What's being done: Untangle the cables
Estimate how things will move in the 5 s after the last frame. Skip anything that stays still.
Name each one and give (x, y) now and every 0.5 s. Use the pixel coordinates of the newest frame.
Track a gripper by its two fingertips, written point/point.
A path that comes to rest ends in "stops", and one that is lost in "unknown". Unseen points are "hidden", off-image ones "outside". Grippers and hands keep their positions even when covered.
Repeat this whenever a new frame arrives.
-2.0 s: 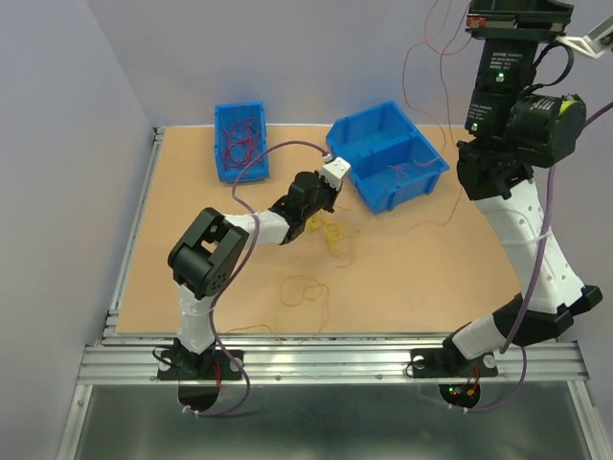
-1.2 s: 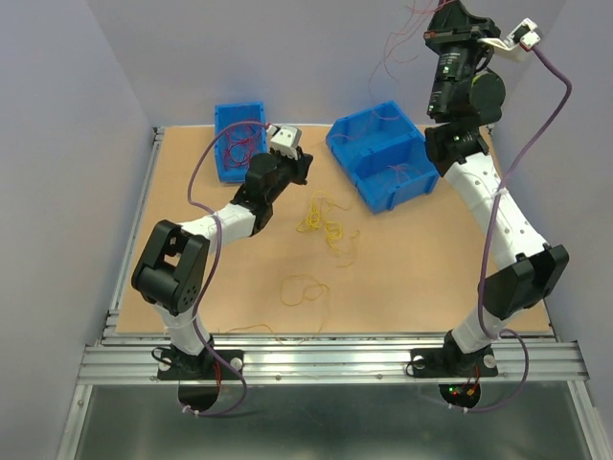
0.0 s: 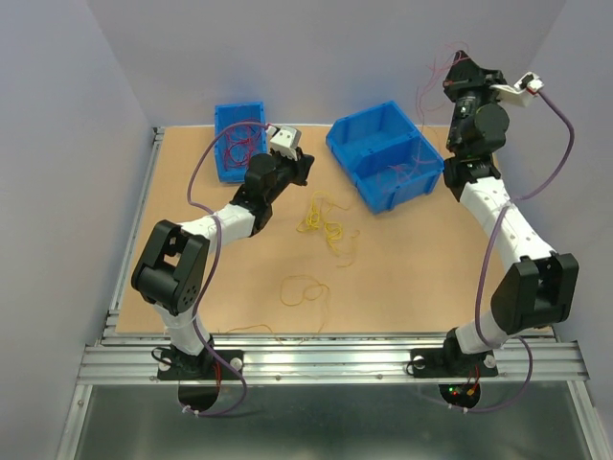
thin pink cable: (426, 112) (408, 145) (397, 161) (396, 165) (391, 174) (391, 175) (391, 175) (391, 175) (391, 175) (391, 175) hidden
bright yellow cable: (323, 225) (323, 225) (323, 225) (323, 225) (323, 225) (323, 225) (323, 225) (323, 225) (323, 225) (319, 226) (307, 197)
short orange-yellow cable: (339, 233) (339, 233) (339, 233) (339, 233) (339, 233) (339, 233) (339, 233) (339, 233) (339, 233) (339, 233) (327, 216)
robot's left gripper: (313, 157)/(314, 157) (313, 157)/(314, 157) (314, 156)/(314, 156) (314, 156)/(315, 156) (313, 158)/(314, 158) (302, 153)/(319, 160) (307, 158)/(324, 171) (311, 162)/(333, 179) (310, 188)/(326, 204) (313, 208)/(313, 208) (303, 173)/(303, 173)
robot's right gripper: (461, 50)/(461, 50) (434, 98)/(434, 98) (421, 139)/(421, 139) (415, 141)/(415, 141) (403, 160)/(409, 162) (392, 153)/(409, 155) (385, 157)/(393, 158) (387, 177)/(406, 178) (387, 184)/(407, 184) (382, 191)/(402, 189) (375, 177)/(395, 177)

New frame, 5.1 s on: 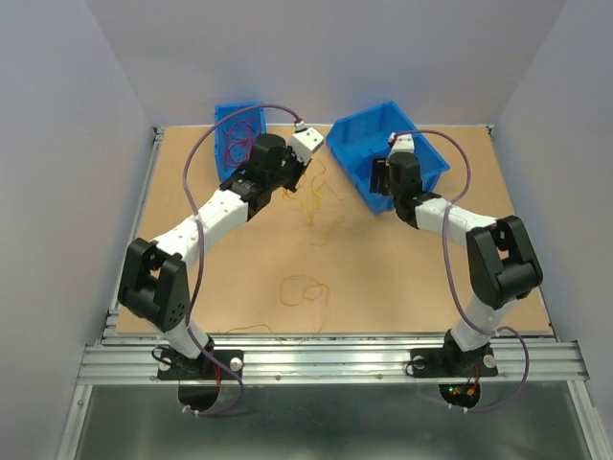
bright yellow cable: (306, 193) (301, 189) (300, 186) (304, 188) (310, 193) (317, 202) (318, 166) (331, 134) (362, 153) stops
robot's left gripper: (302, 169)/(302, 169) (292, 165)/(292, 165) (292, 161)/(292, 161) (297, 164)/(297, 164) (308, 175)/(308, 175) (313, 181)/(317, 185) (283, 157)/(306, 171) (287, 161)/(309, 176) (288, 164)/(310, 180) (315, 179)/(334, 201) (316, 204)/(334, 227)
robot's right gripper: (376, 176)/(395, 176) (379, 180)/(395, 179) (393, 198)/(410, 198) (358, 203)/(379, 194) (335, 200)/(348, 185) (327, 196)/(327, 196) (326, 156)/(326, 156) (340, 129)/(340, 129) (363, 126)/(377, 127) (369, 131)/(393, 132) (374, 155)/(398, 155)

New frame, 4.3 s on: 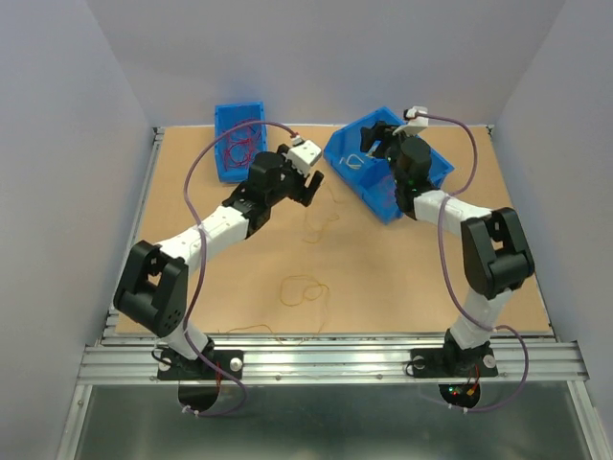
short orange-yellow cable: (322, 213) (321, 213) (320, 214) (316, 211) (315, 200) (315, 196) (315, 198) (316, 200) (324, 198) (335, 176) (356, 141)
robot's left gripper: (299, 168)/(320, 185) (321, 201)/(339, 224) (308, 202)/(326, 224) (316, 203)/(319, 206) (318, 201)/(318, 201) (323, 196)/(323, 196) (324, 199)/(324, 199) (329, 201)/(329, 201) (325, 197)/(328, 200) (294, 168)/(310, 180) (286, 160)/(303, 171)
robot's right gripper: (363, 127)/(385, 129) (375, 151)/(399, 152) (374, 160)/(398, 160) (373, 161)/(396, 160) (347, 189)/(369, 180) (333, 199)/(350, 185) (326, 200)/(338, 185) (327, 202)/(332, 192) (328, 199)/(328, 199) (332, 159)/(332, 159) (363, 125)/(363, 125)

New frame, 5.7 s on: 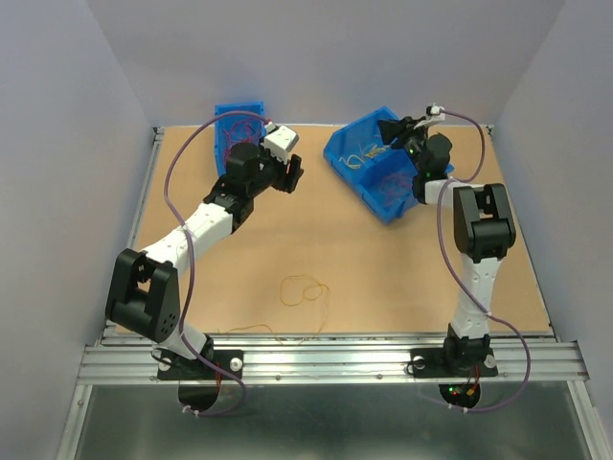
long orange-yellow cable: (296, 305) (296, 305) (296, 305) (296, 305) (296, 305) (298, 288) (303, 258) (320, 180) (344, 154) (352, 144) (361, 141)
robot's left gripper: (286, 159)/(304, 170) (280, 154)/(300, 166) (264, 149)/(293, 162) (258, 147)/(287, 159) (258, 147)/(287, 159) (260, 147)/(288, 160) (261, 146)/(290, 159) (259, 146)/(287, 158) (260, 148)/(288, 160) (261, 151)/(289, 163) (264, 154)/(291, 166)
robot's right gripper: (380, 120)/(390, 119) (357, 145)/(377, 139) (308, 262)/(319, 237) (305, 294)/(308, 266) (306, 294)/(308, 276) (308, 285)/(308, 285) (323, 238)/(323, 238) (345, 150)/(345, 150) (374, 126)/(374, 126) (393, 113)/(393, 113) (402, 114)/(402, 114)

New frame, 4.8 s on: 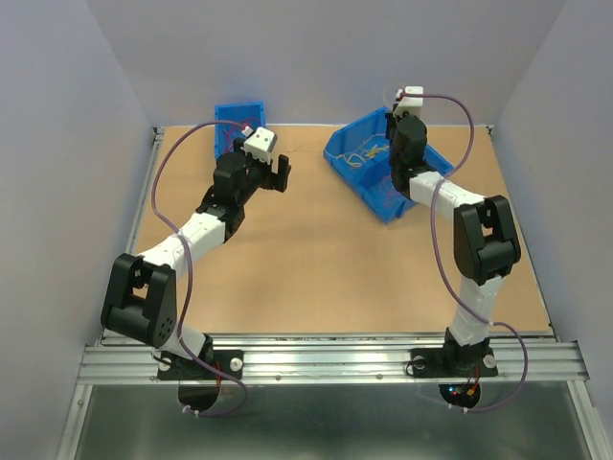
long orange-yellow cable: (356, 142) (372, 139) (379, 157) (371, 167) (363, 172) (355, 182) (351, 191) (349, 193) (353, 201) (348, 214) (334, 221)
robot's left gripper: (263, 154)/(290, 166) (274, 158)/(299, 170) (300, 172)/(318, 191) (325, 193)/(336, 218) (327, 194)/(338, 219) (322, 199)/(333, 226) (329, 218)/(335, 247) (334, 225)/(335, 227) (329, 214)/(329, 214) (336, 205)/(336, 205) (340, 213)/(340, 213)
robot's right gripper: (401, 112)/(401, 112) (417, 117)/(417, 117) (401, 145)/(401, 145) (388, 165)/(388, 165) (378, 168)/(378, 168) (369, 176)/(369, 176) (368, 181)/(368, 181) (365, 188)/(365, 188) (360, 192)/(360, 192) (339, 213)/(339, 213) (327, 216)/(327, 216)

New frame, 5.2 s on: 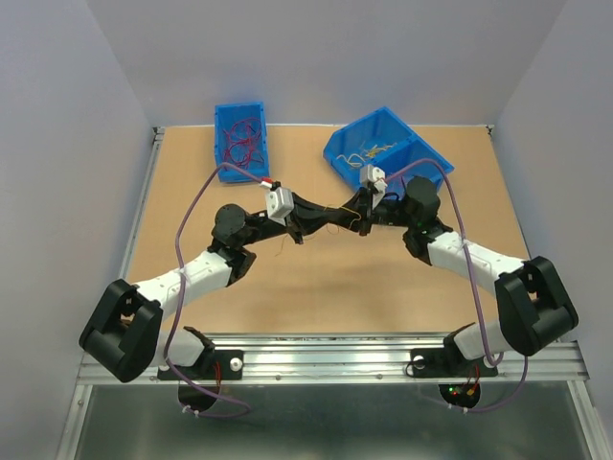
long orange-yellow cable: (329, 221) (323, 235) (327, 232) (334, 227) (340, 225) stops
robot's right gripper: (323, 220)/(323, 220) (316, 241)/(316, 241) (316, 232)/(316, 231) (315, 238)/(317, 223) (314, 238)/(316, 221) (313, 226)/(317, 205) (312, 230)/(318, 210) (312, 235)/(316, 223) (313, 239)/(319, 219) (320, 232)/(320, 232) (319, 218)/(319, 218)

